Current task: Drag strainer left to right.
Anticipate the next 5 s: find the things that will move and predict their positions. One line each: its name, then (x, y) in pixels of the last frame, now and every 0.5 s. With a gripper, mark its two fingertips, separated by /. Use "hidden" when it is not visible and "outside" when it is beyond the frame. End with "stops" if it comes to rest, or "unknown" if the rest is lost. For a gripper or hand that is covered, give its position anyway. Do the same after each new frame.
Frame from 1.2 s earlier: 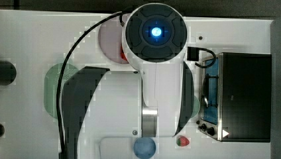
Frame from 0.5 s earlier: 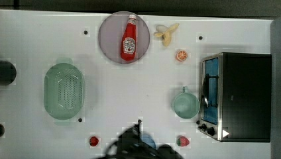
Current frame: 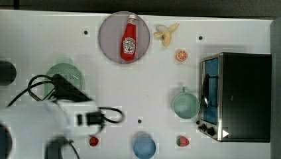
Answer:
green oval strainer: (64, 91) (64, 91) (64, 91) (66, 92) (67, 93) (71, 94) (83, 92) (96, 91) (112, 90) (127, 90) (141, 91)
gripper: (97, 118)/(74, 99) (66, 121)/(53, 104) (63, 111)/(57, 91) (73, 107)/(72, 88) (78, 106)/(78, 89) (88, 106)/(87, 89) (98, 104)/(99, 86) (112, 102)/(113, 84) (126, 100)/(127, 83) (139, 99)/(140, 82) (154, 102)/(155, 84)

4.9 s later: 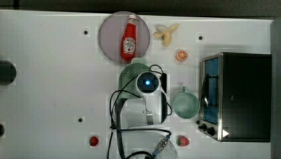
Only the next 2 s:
green oval strainer: (138, 91) (149, 91) (151, 91) (154, 91) (156, 90)
gripper: (150, 101)/(151, 84) (161, 99)/(161, 82) (168, 101)/(168, 84) (166, 99)/(158, 82) (166, 93)/(153, 73)

